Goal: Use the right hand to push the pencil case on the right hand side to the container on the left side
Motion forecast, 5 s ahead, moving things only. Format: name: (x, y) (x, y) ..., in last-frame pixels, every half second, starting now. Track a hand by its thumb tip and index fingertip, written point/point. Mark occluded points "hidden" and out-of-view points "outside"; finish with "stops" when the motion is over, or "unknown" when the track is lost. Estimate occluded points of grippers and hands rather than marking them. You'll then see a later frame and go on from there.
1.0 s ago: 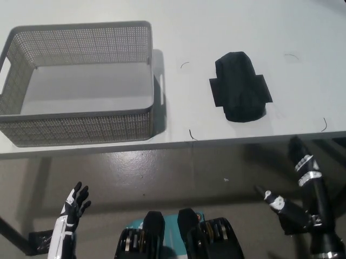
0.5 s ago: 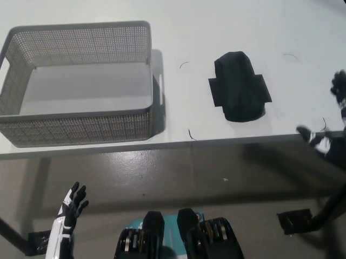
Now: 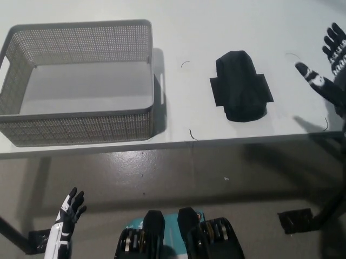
black pencil case: (241, 87) (241, 87) (241, 87) (241, 87) (238, 87) (223, 89) (206, 91) (189, 94) (176, 98) (172, 99) (176, 99)
left robot hand: (68, 220)/(75, 188) (69, 221)/(77, 188) (69, 222)/(77, 187) (66, 220)/(76, 185) (63, 219)/(74, 182) (63, 218)/(74, 180) (63, 215)/(75, 174) (61, 212)/(73, 171) (56, 209)/(69, 168) (55, 207)/(69, 163) (52, 207)/(67, 164)
right robot hand: (297, 65)/(334, 24) (268, 45)/(298, 18) (251, 47)/(272, 32) (248, 56)/(267, 43) (244, 63)/(261, 51) (227, 66)/(243, 54) (207, 59)/(222, 47) (188, 64)/(203, 51) (173, 70)/(188, 56) (168, 70)/(182, 57) (186, 46)/(205, 29)

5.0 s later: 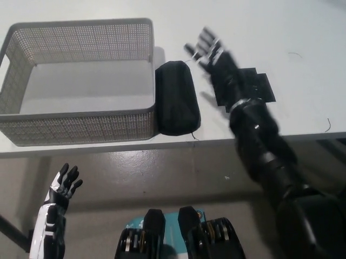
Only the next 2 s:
left robot hand: (52, 207)/(67, 164) (52, 207)/(67, 164) (50, 202)/(65, 159) (45, 190)/(60, 146) (45, 185)/(59, 144)
right robot hand: (186, 46)/(205, 29) (248, 33)/(268, 10) (274, 95)/(299, 52) (269, 165)/(294, 120) (264, 191)/(290, 145)

